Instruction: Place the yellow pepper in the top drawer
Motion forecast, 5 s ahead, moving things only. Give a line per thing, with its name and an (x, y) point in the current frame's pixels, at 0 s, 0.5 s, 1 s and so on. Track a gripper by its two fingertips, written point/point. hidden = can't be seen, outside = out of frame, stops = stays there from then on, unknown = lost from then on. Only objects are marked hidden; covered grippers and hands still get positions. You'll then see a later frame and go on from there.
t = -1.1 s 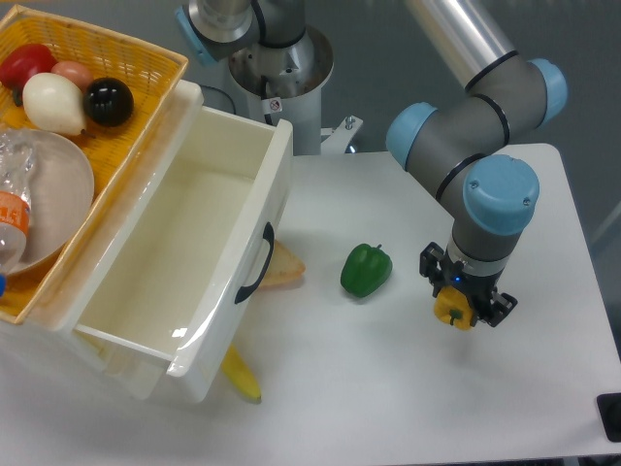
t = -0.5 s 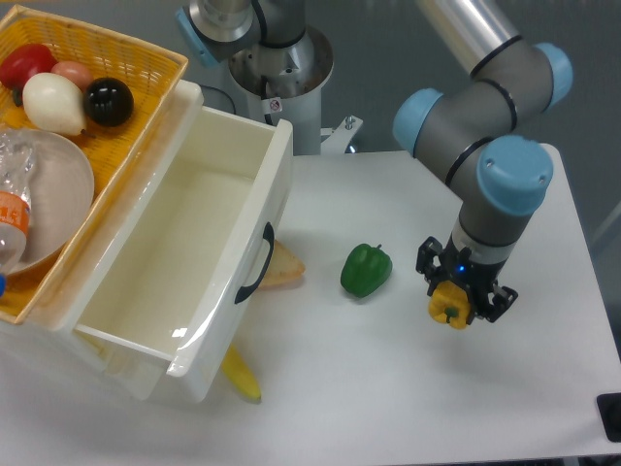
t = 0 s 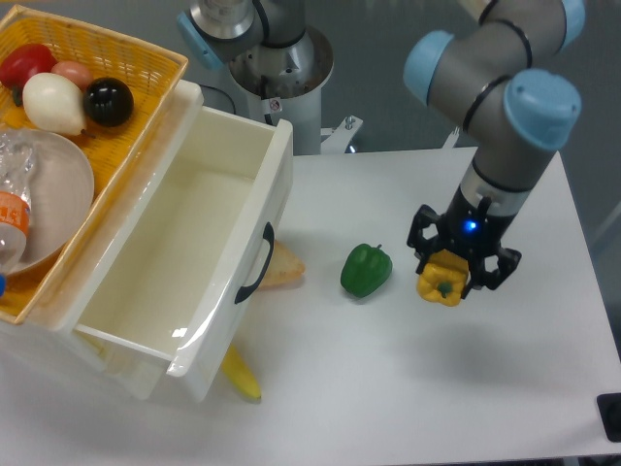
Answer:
yellow bell pepper: (442, 278) (394, 267) (325, 245) (274, 214) (226, 206) (214, 212) (203, 218) (198, 230) (203, 248) (207, 267) (211, 270)
gripper: (450, 284)/(436, 277) (405, 276)/(388, 269) (326, 258)/(309, 251) (285, 222)/(267, 214) (222, 218)/(204, 209) (208, 218)/(191, 209) (203, 230)/(186, 220) (203, 239)/(183, 229) (213, 245)/(165, 219) (217, 245)/(162, 215) (226, 244)/(167, 213)

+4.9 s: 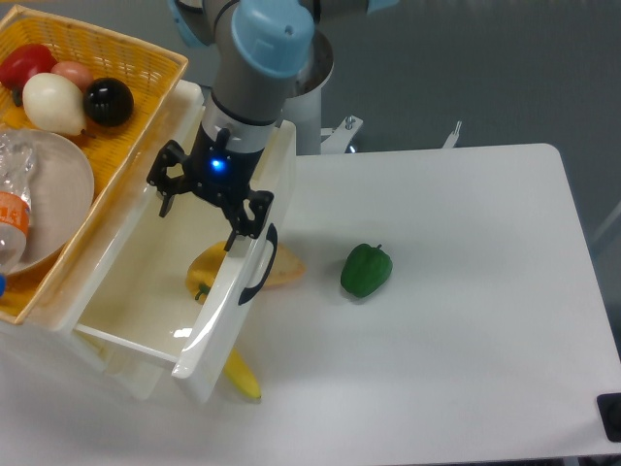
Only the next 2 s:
gripper: (223, 244)/(166, 214) (258, 243)/(197, 215) (338, 256)/(273, 233) (393, 283)/(333, 261) (421, 287)/(372, 256)

